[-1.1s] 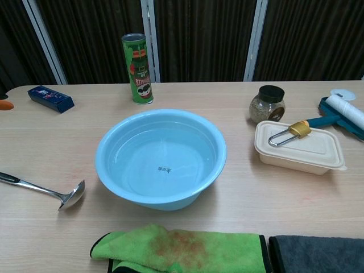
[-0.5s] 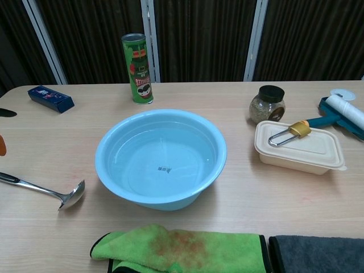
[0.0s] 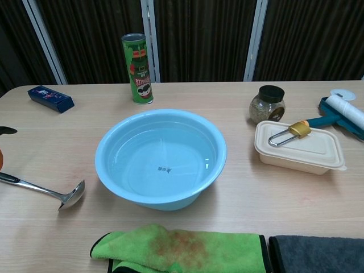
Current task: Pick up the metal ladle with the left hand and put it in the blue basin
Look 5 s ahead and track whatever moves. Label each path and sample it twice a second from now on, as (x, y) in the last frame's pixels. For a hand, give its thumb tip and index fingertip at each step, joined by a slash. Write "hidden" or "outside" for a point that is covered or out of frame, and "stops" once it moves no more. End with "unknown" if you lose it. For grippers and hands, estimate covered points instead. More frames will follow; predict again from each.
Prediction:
metal ladle with black handle: (41, 189) (41, 189) (41, 189) (41, 189) (41, 189) (39, 189) (40, 194) (43, 204) (49, 204) (55, 196) (84, 159)
left robot hand with orange fingertips: (0, 191)/(1, 168) (5, 192)/(17, 174) (16, 192)/(28, 177) (22, 193)/(33, 181) (25, 189)/(33, 181) (24, 187)/(29, 182) (24, 191)/(28, 185) (16, 192)/(22, 186) (13, 186)/(21, 180) (17, 176)/(26, 170) (52, 146)/(58, 141)

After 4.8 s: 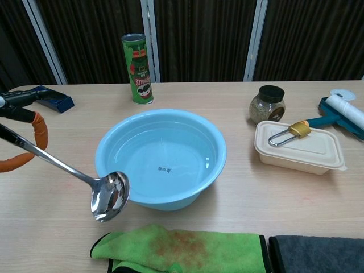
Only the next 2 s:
metal ladle with black handle: (68, 169) (107, 143) (134, 142) (139, 154) (129, 154)
left robot hand with orange fingertips: (34, 154)/(42, 148) (78, 134)/(84, 129) (107, 133)/(111, 128) (113, 144)/(117, 139) (102, 143)/(106, 138)

